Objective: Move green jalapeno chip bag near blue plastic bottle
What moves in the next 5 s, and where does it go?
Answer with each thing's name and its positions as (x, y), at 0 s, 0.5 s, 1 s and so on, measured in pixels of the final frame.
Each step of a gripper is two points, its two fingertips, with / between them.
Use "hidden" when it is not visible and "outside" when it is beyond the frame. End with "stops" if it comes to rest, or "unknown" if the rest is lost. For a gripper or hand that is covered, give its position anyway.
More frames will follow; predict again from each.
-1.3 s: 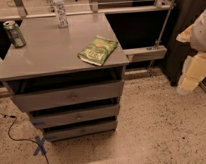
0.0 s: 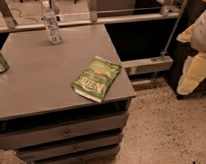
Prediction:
green jalapeno chip bag: (97, 79) (97, 79) (97, 79) (97, 79) (97, 79) (97, 79) (95, 76) (96, 72) (100, 61) (109, 48) (107, 42)
robot gripper with yellow fingers: (177, 39)/(181, 93) (170, 42)/(171, 93) (150, 47)/(147, 92) (126, 50)/(119, 89) (112, 48)/(102, 83) (107, 56)/(99, 86) (103, 62)/(96, 79) (101, 64)/(98, 71) (104, 55)/(102, 58) (115, 41)/(112, 44) (113, 35)/(111, 38)

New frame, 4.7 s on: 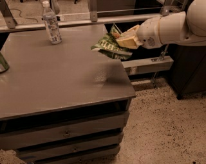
green jalapeno chip bag: (112, 44) (105, 41) (96, 35) (86, 32) (79, 32) (76, 33) (74, 34) (73, 35) (71, 39) (71, 43) (70, 43)
robot gripper with yellow fingers: (118, 37)/(116, 40) (110, 34)/(108, 37) (101, 28)/(99, 31) (91, 25)/(89, 29) (82, 26)/(80, 29) (79, 27)/(78, 30) (77, 28)/(76, 31) (75, 29)/(74, 32) (73, 28)/(70, 35) (75, 25)/(70, 38) (83, 17)/(75, 39)

